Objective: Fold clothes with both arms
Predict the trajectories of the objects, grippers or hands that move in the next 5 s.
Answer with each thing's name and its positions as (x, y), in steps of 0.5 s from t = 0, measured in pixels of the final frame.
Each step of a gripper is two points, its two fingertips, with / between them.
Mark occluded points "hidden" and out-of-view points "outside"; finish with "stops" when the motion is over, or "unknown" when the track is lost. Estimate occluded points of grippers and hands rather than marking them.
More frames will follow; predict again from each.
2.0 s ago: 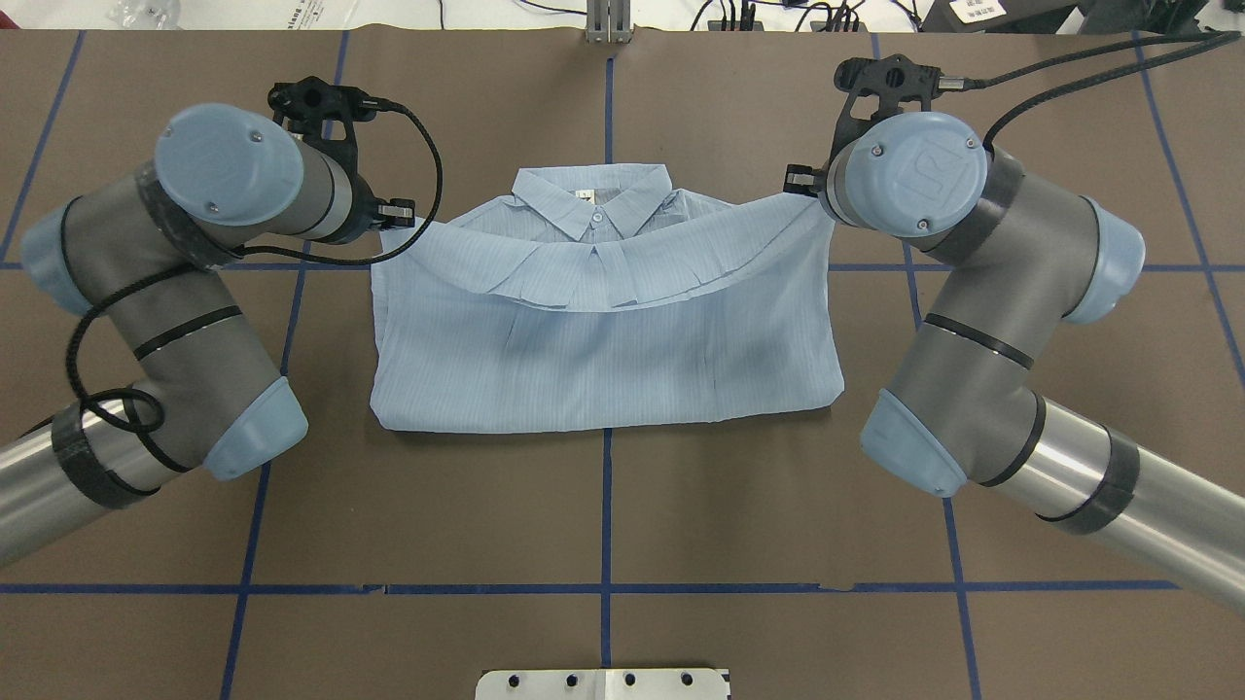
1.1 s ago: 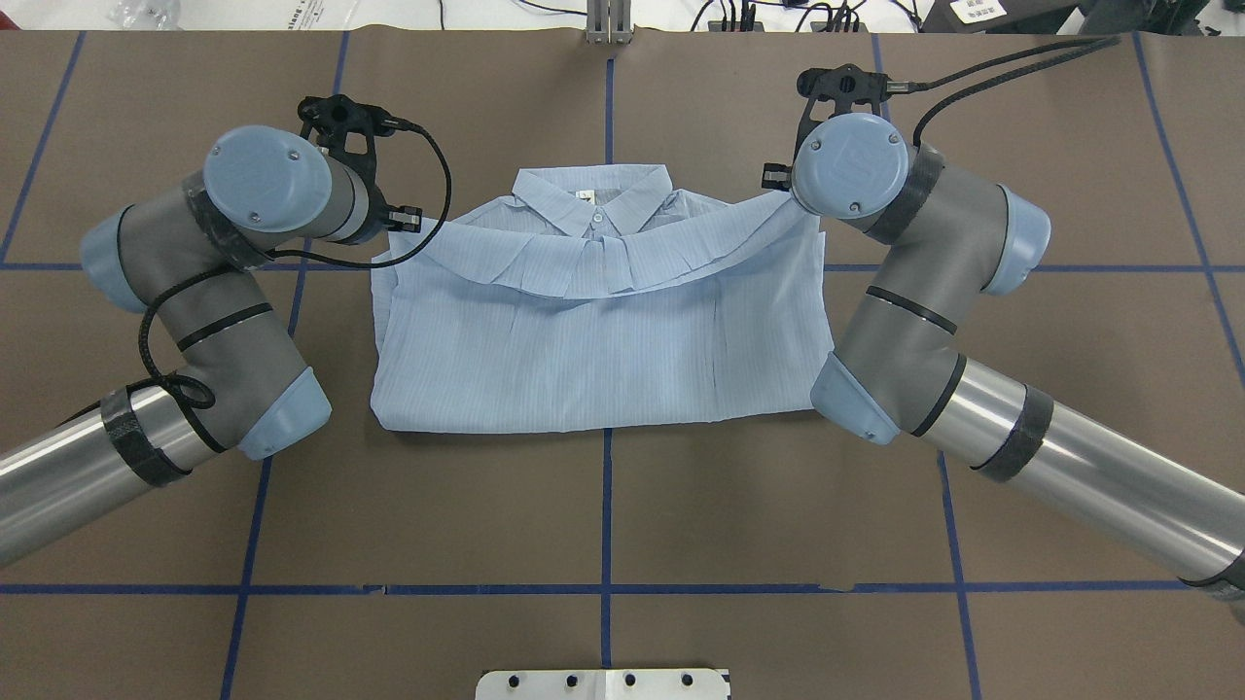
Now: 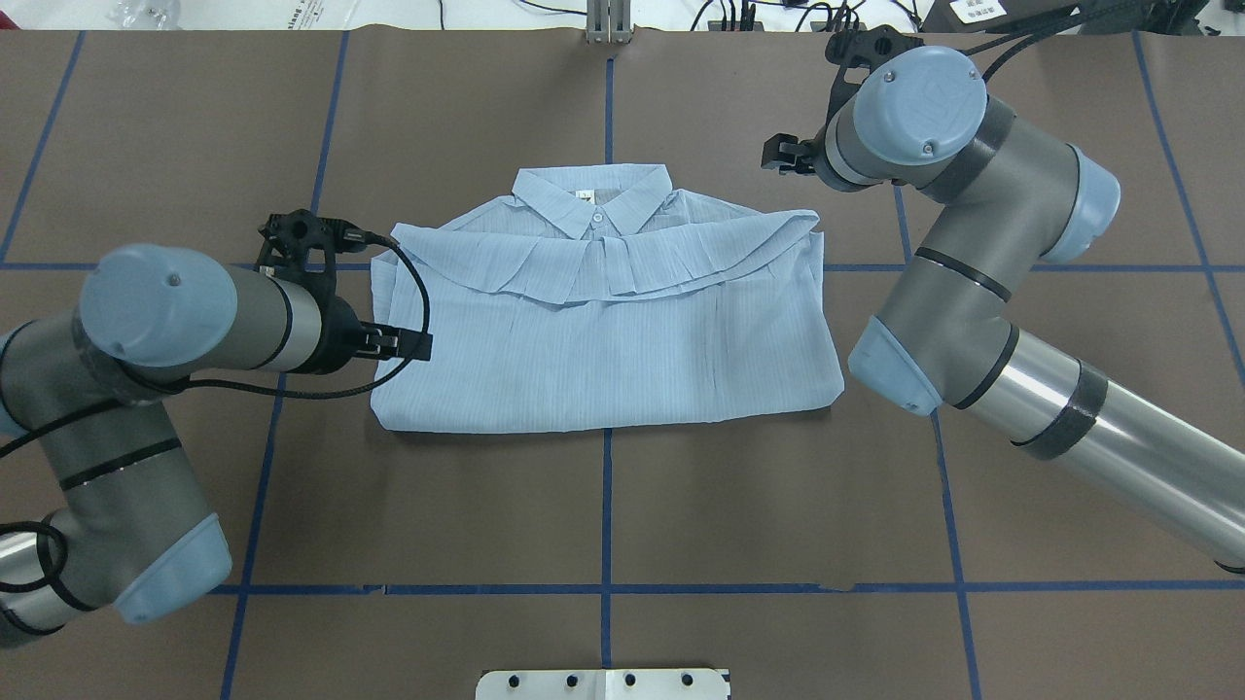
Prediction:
light blue collared shirt: (607, 313) (607, 313) (607, 313) (607, 313) (607, 313) (601, 312) (582, 309) (517, 286) (495, 262) (489, 257) (486, 255)
robot's left gripper: (351, 335)/(423, 344) (368, 385)/(434, 385) (374, 407)/(434, 404) (377, 412)/(428, 410) (388, 425)/(432, 424) (406, 419)/(406, 419) (326, 339)/(326, 339) (291, 207)/(292, 207) (343, 107)/(344, 107) (299, 85)/(340, 98) (257, 92)/(321, 113)
robot's right gripper: (785, 168)/(860, 177) (788, 169)/(864, 178) (789, 168)/(864, 178) (787, 168)/(862, 178) (787, 169)/(862, 179) (786, 169)/(861, 178) (781, 174)/(856, 184) (761, 187)/(836, 196) (739, 196)/(814, 208) (690, 221)/(764, 241) (632, 302)/(700, 338)

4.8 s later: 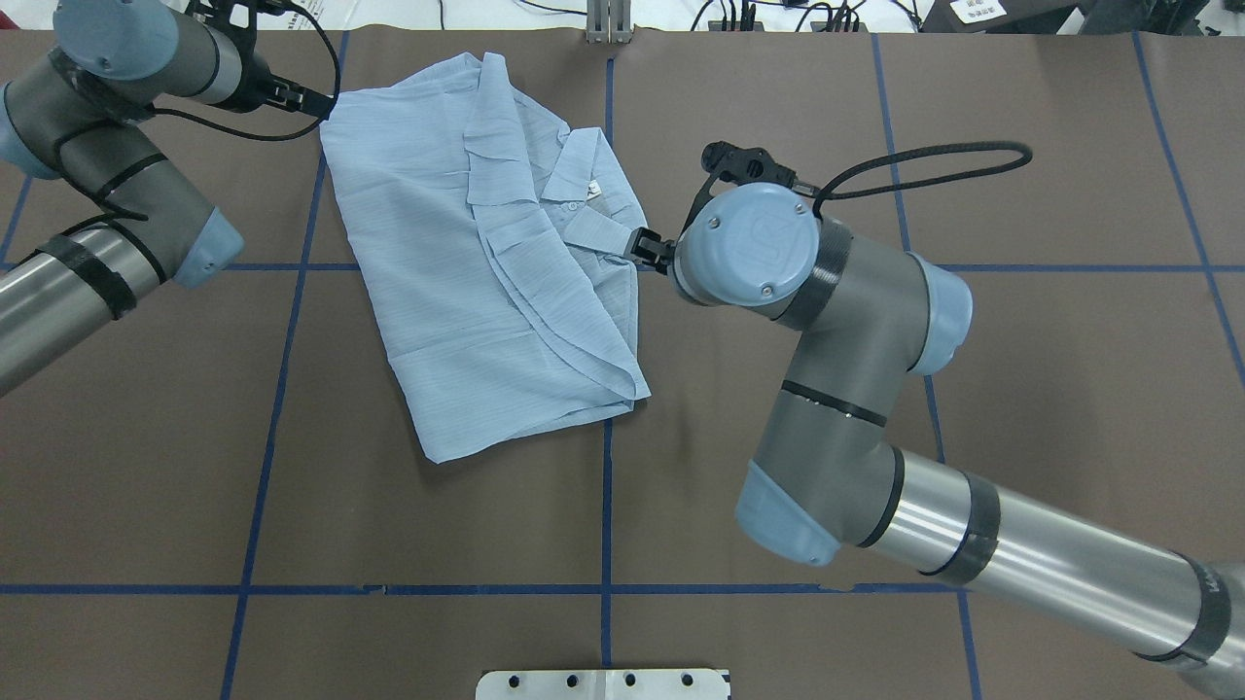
light blue collared shirt: (486, 255) (486, 255) (486, 255) (486, 255) (486, 255) (491, 257) (522, 293) (563, 355) stops
robot's right gripper: (656, 258)/(728, 286) (606, 336)/(667, 376) (590, 366)/(640, 404) (591, 379)/(636, 415) (611, 390)/(614, 394) (628, 390)/(628, 390) (696, 448)/(696, 448) (702, 523)/(702, 524) (696, 489)/(726, 503) (666, 391)/(748, 408) (601, 327)/(677, 328)

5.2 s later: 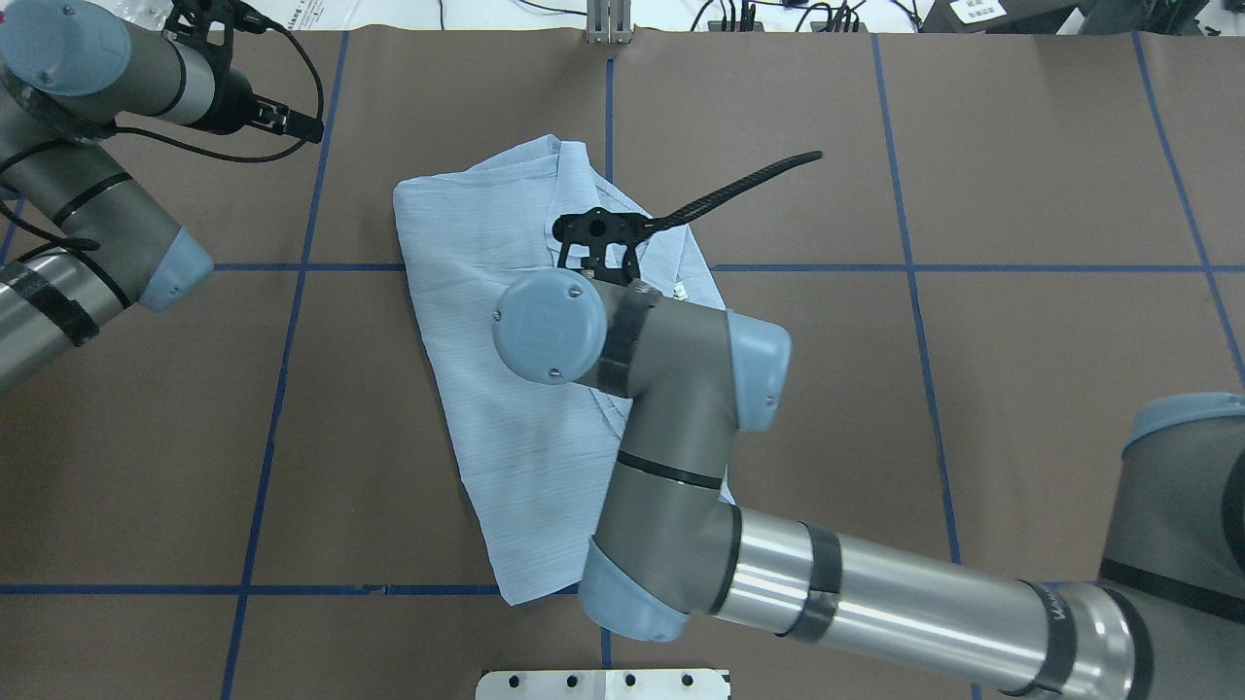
robot's left gripper: (260, 117)/(321, 138) (260, 121)/(320, 143) (258, 120)/(319, 142) (259, 120)/(319, 142) (258, 121)/(319, 142) (255, 124)/(315, 145) (254, 127)/(316, 146) (281, 193)/(343, 198) (343, 349)/(409, 339) (402, 462)/(466, 437) (446, 520)/(510, 494)
robot's right gripper: (583, 322)/(655, 318) (557, 321)/(622, 309) (564, 338)/(626, 322) (577, 342)/(637, 321) (628, 313)/(686, 285) (765, 266)/(824, 230) (788, 236)/(858, 202) (766, 246)/(845, 230) (771, 252)/(849, 243) stops

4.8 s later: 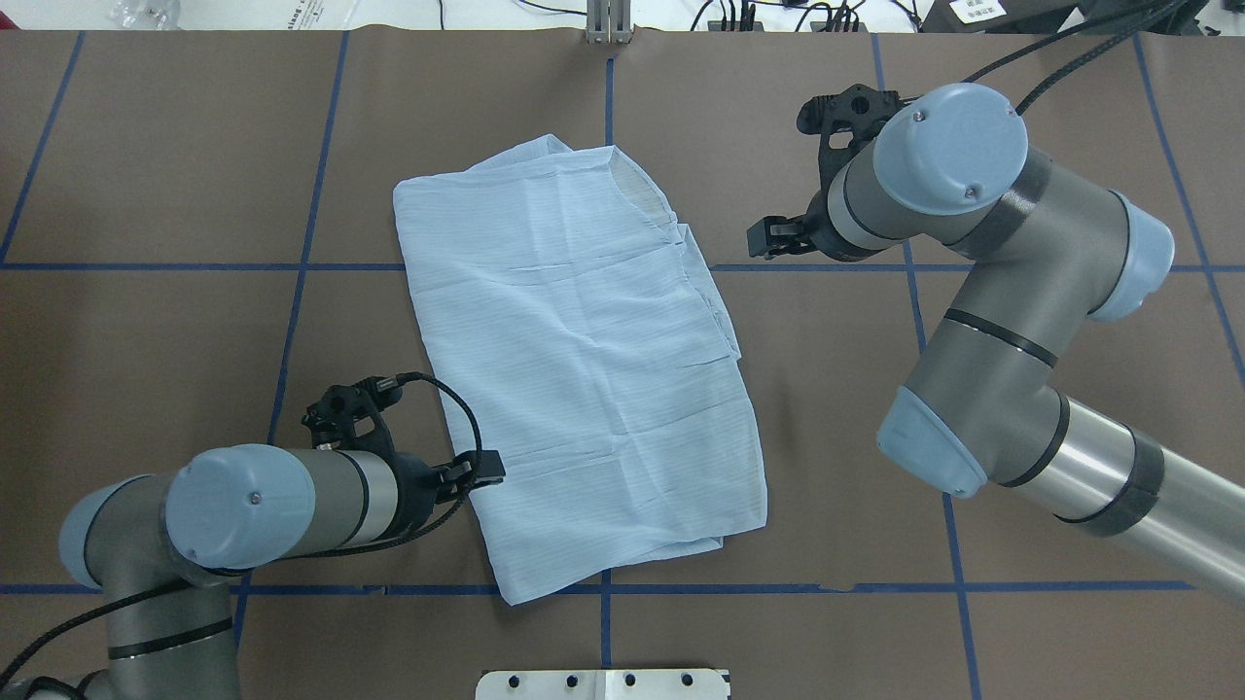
robot's left gripper: (432, 499)/(496, 472) (459, 542)/(517, 519) (473, 572)/(529, 552) (481, 578)/(534, 561) (487, 581)/(536, 565) (512, 576)/(520, 573) (514, 556)/(514, 556) (509, 534)/(509, 533) (499, 519)/(500, 519) stops
robot's right gripper: (769, 251)/(848, 244) (768, 252)/(847, 244) (768, 252)/(847, 244) (769, 252)/(848, 245) (769, 252)/(848, 245) (769, 252)/(848, 245) (746, 272)/(825, 280) (689, 359)/(759, 390) (686, 443)/(740, 475) (684, 501)/(730, 532) (683, 534)/(728, 566)

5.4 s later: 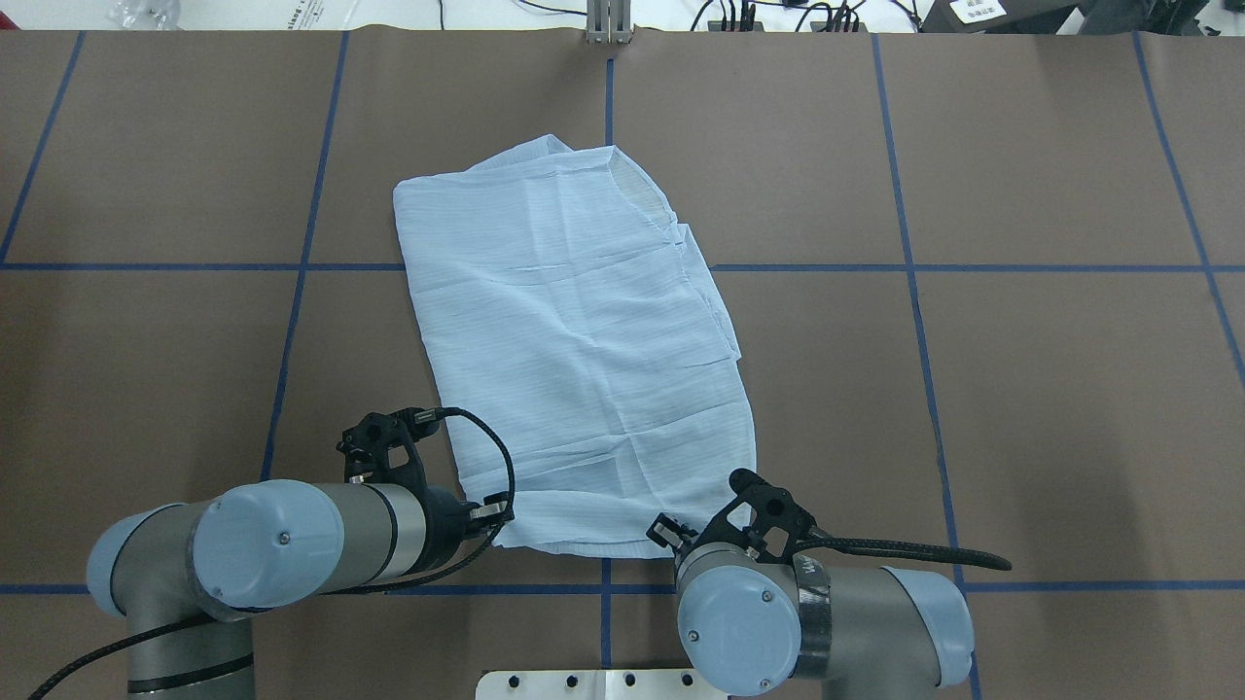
light blue collared shirt: (580, 356) (580, 356) (580, 356) (580, 356) (580, 356) (580, 356) (580, 356) (580, 356) (579, 355) (576, 351) (574, 380)
robot's left gripper: (497, 518)/(497, 517) (496, 518)/(496, 518) (497, 519)/(497, 519) (497, 519)/(497, 519) (497, 519)/(497, 519) (497, 519)/(497, 519) (497, 519)/(497, 519) (497, 520)/(497, 519) (497, 519)/(497, 519) (505, 517)/(505, 517) (519, 539)/(520, 539)
robot's right gripper: (684, 535)/(725, 565) (681, 528)/(717, 556) (678, 510)/(717, 545) (672, 501)/(715, 544) (669, 501)/(712, 546) (674, 506)/(718, 550) (675, 512)/(720, 556) (678, 521)/(712, 555) (685, 531)/(685, 532) (686, 487)/(686, 487) (724, 476)/(724, 476)

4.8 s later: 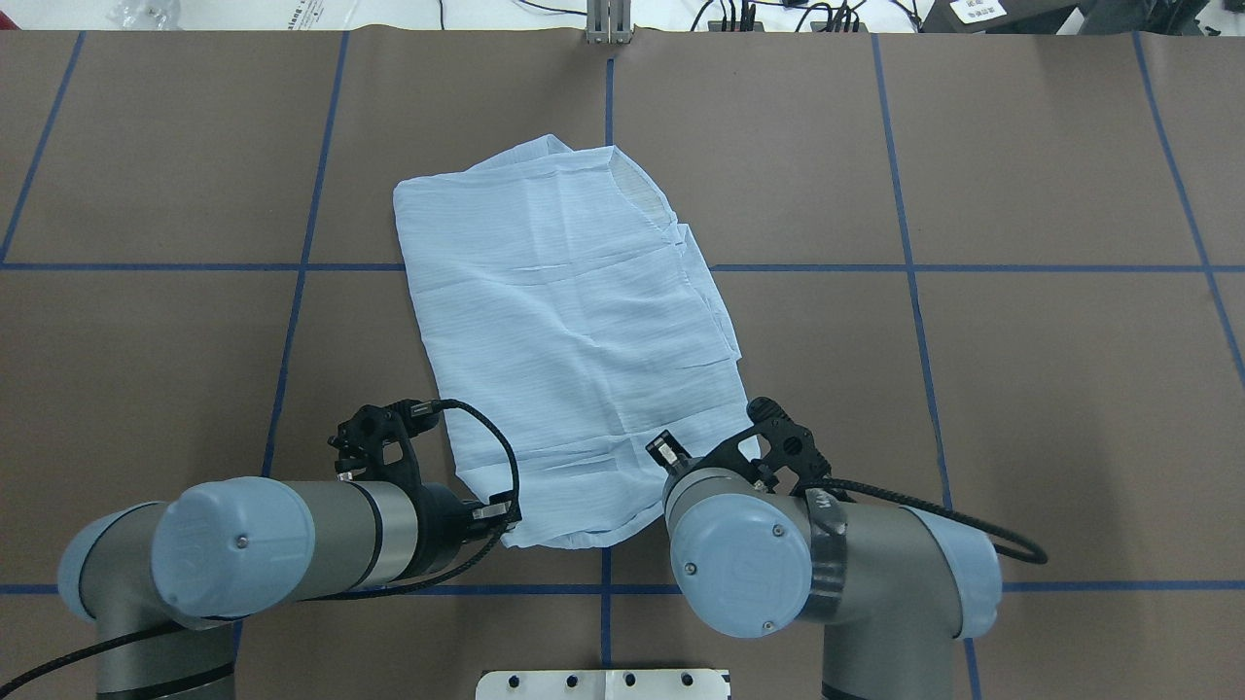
light blue collared shirt: (574, 346) (574, 418) (572, 416) (568, 408) (562, 402) (559, 398) (558, 391) (555, 384) (551, 373) stops
robot's left gripper: (515, 521)/(516, 521) (508, 564)/(509, 564) (486, 528)/(487, 528) (447, 407)/(447, 406) (417, 356)/(417, 356) (395, 334)/(396, 333) (411, 311)/(411, 311) (396, 296)/(414, 292) (368, 284)/(437, 279) (355, 297)/(429, 295) (282, 261)/(357, 274)
robot's right gripper: (701, 467)/(702, 467) (747, 505)/(747, 505) (714, 499)/(715, 499) (653, 410)/(653, 410) (599, 325)/(599, 325) (584, 280)/(585, 280) (584, 270)/(584, 270) (586, 255)/(588, 256) (549, 218)/(601, 238) (584, 244)/(655, 266) (707, 227)/(786, 236)

